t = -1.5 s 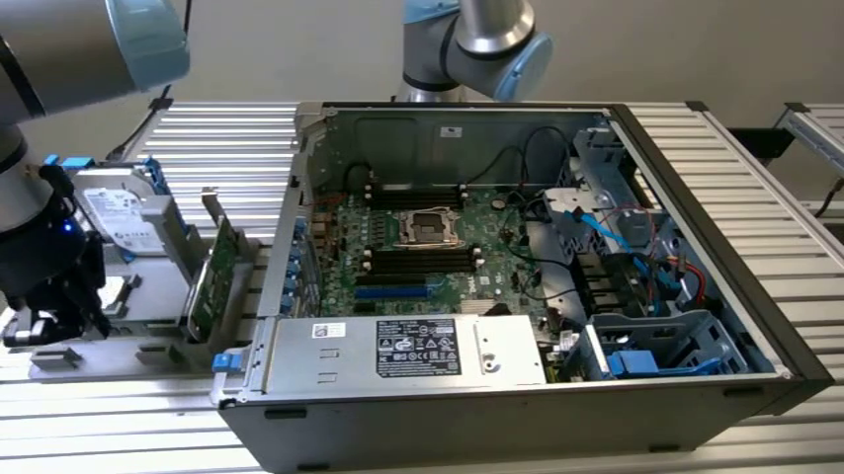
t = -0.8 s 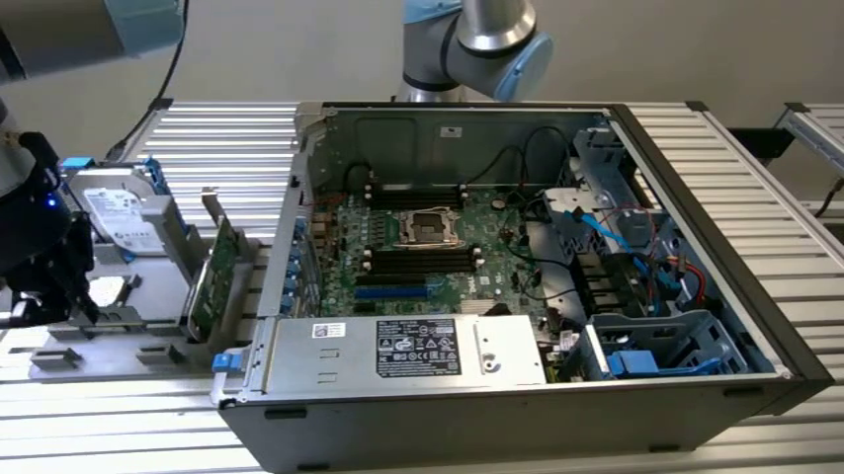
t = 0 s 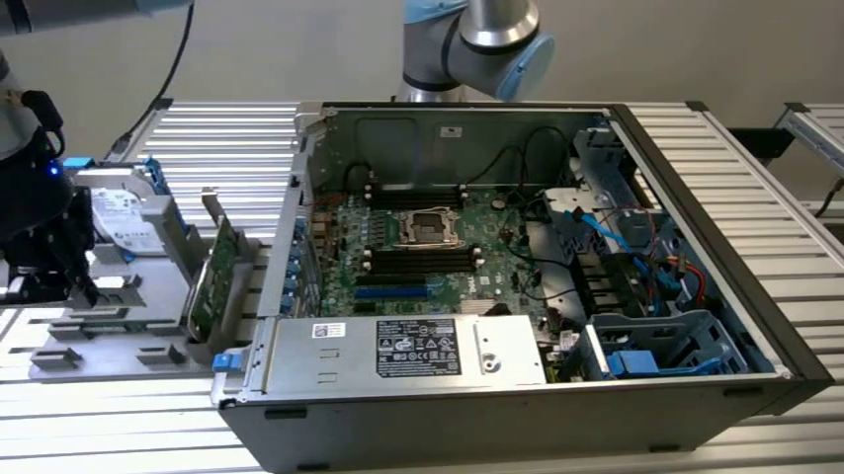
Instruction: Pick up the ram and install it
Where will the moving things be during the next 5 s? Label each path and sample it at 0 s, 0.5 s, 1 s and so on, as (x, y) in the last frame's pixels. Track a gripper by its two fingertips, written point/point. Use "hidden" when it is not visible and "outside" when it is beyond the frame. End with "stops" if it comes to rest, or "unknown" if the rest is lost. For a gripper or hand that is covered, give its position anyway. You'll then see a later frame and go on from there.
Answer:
green RAM stick: (50, 298) (60, 288) (69, 277) (79, 267) (90, 262) (105, 258) (122, 253) (141, 248) (157, 239) (173, 230) (189, 222)
gripper: (85, 300)/(84, 304) (94, 290)/(93, 293) (106, 279)/(105, 282) (114, 271)/(112, 274) (121, 266)/(120, 269) (131, 262)/(129, 266) (148, 258)/(146, 261) (162, 251)/(161, 255) (175, 239)/(174, 243) (191, 230)/(190, 233) (207, 223)/(206, 226)

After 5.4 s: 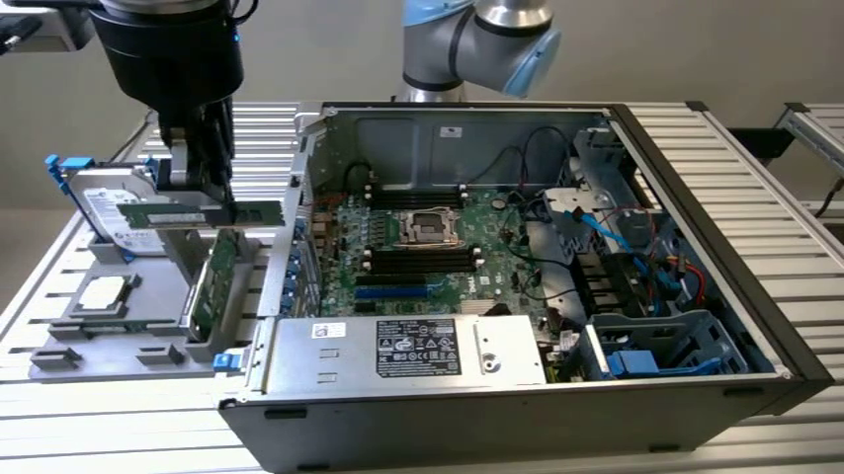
green RAM stick: (202, 215) (224, 209) (245, 203) (267, 198) (289, 192) (313, 188) (337, 184) (359, 180) (381, 176) (400, 173) (416, 172)
gripper: (221, 218)/(221, 221) (241, 211)/(240, 214) (261, 205)/(261, 208) (282, 200)/(282, 203) (305, 195)/(304, 198) (329, 190)/(329, 193) (352, 187)/(352, 189) (373, 183)/(373, 185) (393, 180)/(394, 182) (414, 176)/(415, 178) (430, 173)/(431, 175)

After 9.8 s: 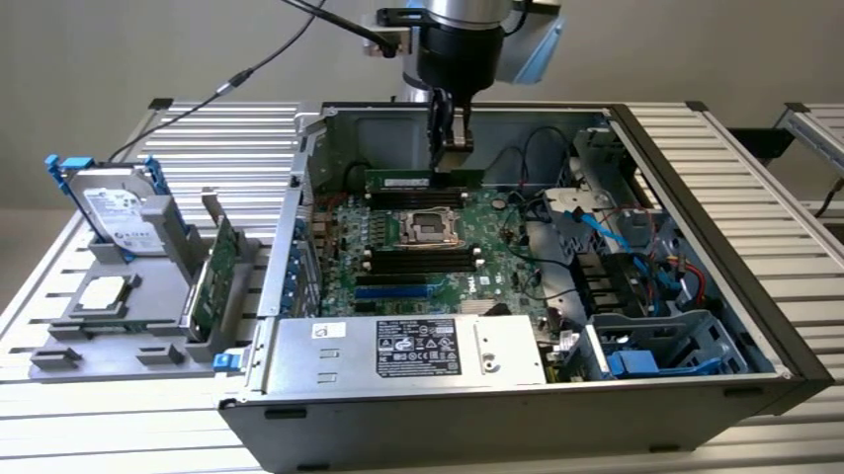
green RAM stick: (425, 180) (424, 187) (423, 193) (423, 199) (423, 204) (423, 208) (423, 213) (423, 218) (423, 223) (423, 228) (423, 233)
gripper: (437, 181)/(437, 183) (436, 187)/(437, 189) (436, 193)/(436, 195) (435, 199)/(436, 201) (435, 205)/(435, 207) (435, 209)/(435, 212) (435, 213)/(436, 215) (436, 219)/(436, 221) (436, 224)/(437, 226) (436, 229)/(437, 231) (435, 234)/(436, 236)

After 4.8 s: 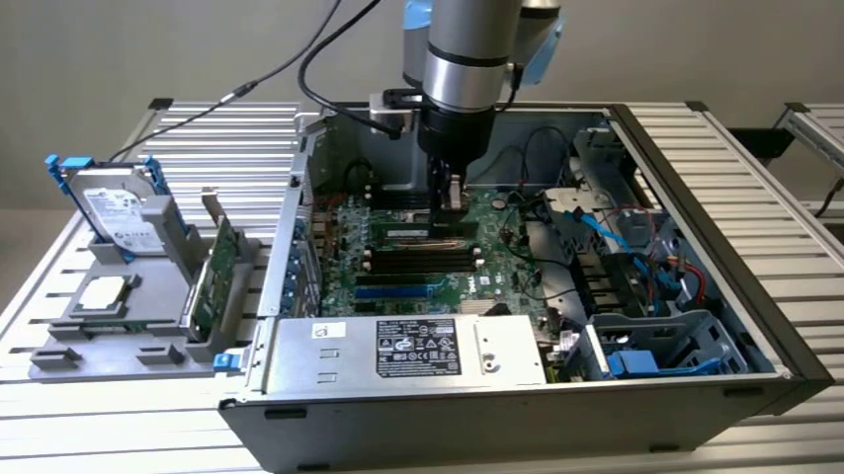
green RAM stick: (423, 232) (423, 235) (423, 238) (423, 241) (423, 245) stops
gripper: (436, 232)/(436, 234) (435, 236)/(436, 238) (435, 238)/(435, 240) (435, 243)/(435, 245) (434, 247)/(435, 249) stops

